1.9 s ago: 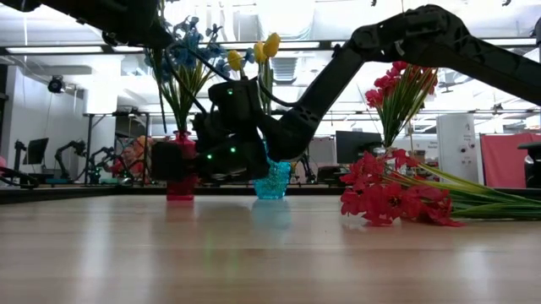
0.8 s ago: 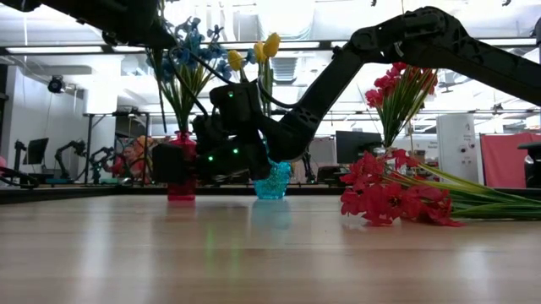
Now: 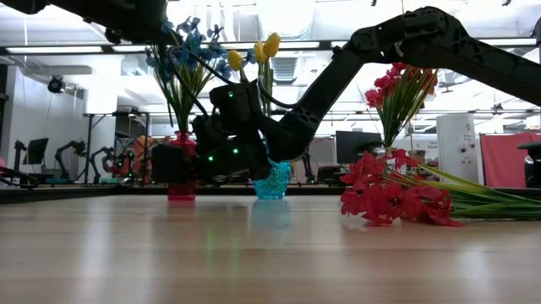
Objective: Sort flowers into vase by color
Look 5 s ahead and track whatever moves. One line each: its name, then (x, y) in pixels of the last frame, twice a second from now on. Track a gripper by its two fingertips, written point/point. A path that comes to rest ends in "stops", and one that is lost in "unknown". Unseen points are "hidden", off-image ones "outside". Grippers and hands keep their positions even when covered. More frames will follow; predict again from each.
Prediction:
blue flower bunch: (159, 46) (167, 46) (169, 46) (170, 46) (169, 48) (168, 49) (167, 50) (164, 51) (160, 52) (155, 54) (154, 55)
robot's left gripper: (179, 42)/(181, 42) (187, 46)/(189, 46) (188, 48)/(190, 47) (191, 50)/(193, 49) (188, 49)/(190, 49) (187, 57)/(189, 57) (185, 64)/(187, 64) (174, 71)/(183, 70) (163, 73)/(171, 73) (153, 69)/(160, 69) (156, 68)/(160, 66)

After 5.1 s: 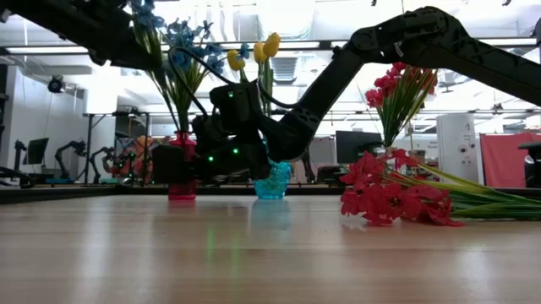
blue flower bunch: (154, 55) (161, 56) (167, 59) (171, 63) (174, 68) (177, 71) (179, 73) (182, 75) stops
robot's left gripper: (157, 69)/(160, 68) (165, 72)/(165, 72) (169, 78)/(169, 78) (172, 86)/(173, 86) (174, 93)/(174, 93) (173, 102)/(173, 102) (171, 105)/(172, 105) (159, 104)/(165, 106) (155, 99)/(162, 101) (153, 97)/(159, 99) (149, 91)/(154, 91)

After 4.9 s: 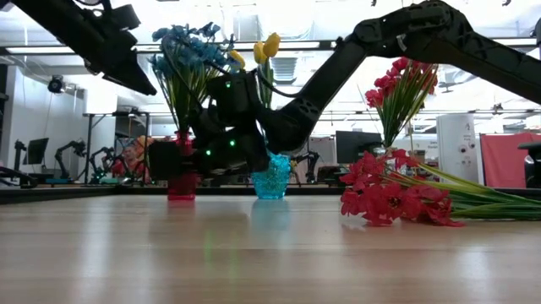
robot's left gripper: (149, 93)/(155, 94) (145, 82)/(150, 81) (143, 80)/(147, 79) (143, 80)/(147, 78) (143, 79)/(147, 78) (143, 79)/(147, 78) (146, 74)/(149, 73) (123, 58)/(118, 47) (86, 77)/(76, 64) (86, 79)/(77, 68) (96, 76)/(88, 66)
robot's right gripper: (163, 169)/(193, 168) (165, 169)/(196, 165) (169, 165)/(200, 159) (168, 153)/(199, 146) (170, 142)/(202, 134) (184, 126)/(215, 118) (249, 105)/(272, 98) (339, 81)/(343, 97) (422, 125)/(405, 133) (494, 183)/(462, 182) (466, 230)/(439, 217)

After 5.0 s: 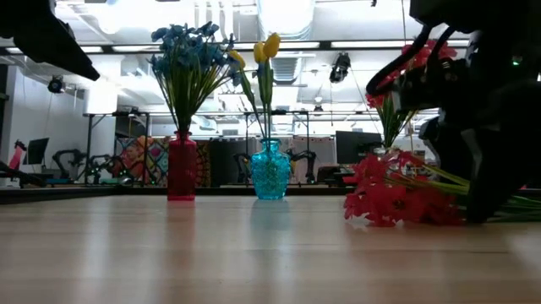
red flower bunch: (429, 198) (424, 194) (407, 162) (320, 59) (302, 20) (317, 21) (340, 35) (346, 44) (346, 49) (347, 52) (348, 55)
robot's left gripper: (96, 76)/(88, 66) (99, 74)/(93, 64) (100, 73)/(95, 63) (104, 70)/(99, 61) (108, 67)/(104, 58) (108, 66)/(104, 58) (109, 65)/(105, 58) stops
robot's right gripper: (466, 230)/(439, 217) (450, 226)/(438, 219) (418, 194)/(416, 194) (286, 65)/(287, 66) outside (303, 15)/(304, 15) (330, 28)/(331, 28) (334, 44)/(335, 44) (334, 52)/(335, 52) (335, 57)/(336, 57) (336, 58)/(337, 58)

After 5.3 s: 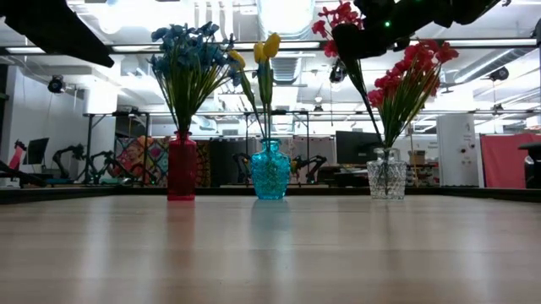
red flower bunch: (350, 57) (353, 58) (352, 65) (363, 95) (373, 118) stops
robot's left gripper: (111, 63)/(107, 55) (111, 63)/(107, 55) (111, 63)/(107, 55) (111, 63)/(107, 55) (111, 62)/(108, 54) outside outside outside outside (42, 36)/(42, 36) (64, 44)/(64, 44)
robot's right gripper: (339, 59)/(340, 59) (341, 60)/(348, 59) (346, 50)/(358, 47) (349, 42)/(363, 38) (345, 28)/(360, 26) outside outside (375, 2)/(376, 12) (392, 9)/(389, 17) (420, 16)/(416, 25) (431, 24)/(426, 32)

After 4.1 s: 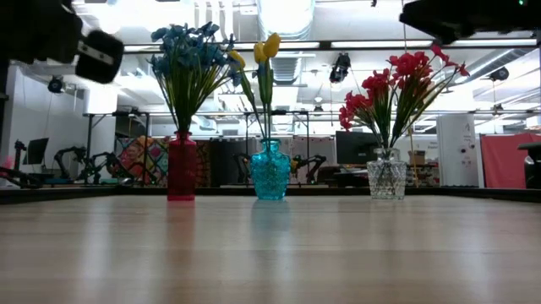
robot's left gripper: (61, 9)/(56, 6) (50, 35)/(50, 35) (67, 49)/(67, 49) (51, 33)/(50, 33) (44, 31)/(44, 31) (48, 45)/(48, 45) (82, 63)/(82, 63) stops
robot's right gripper: (399, 11)/(395, 18) (423, 18)/(419, 27) (431, 24)/(426, 32) (430, 25)/(426, 34) (428, 28)/(425, 36) (424, 54)/(420, 60) (424, 67)/(419, 72) (422, 71)/(418, 75) stops

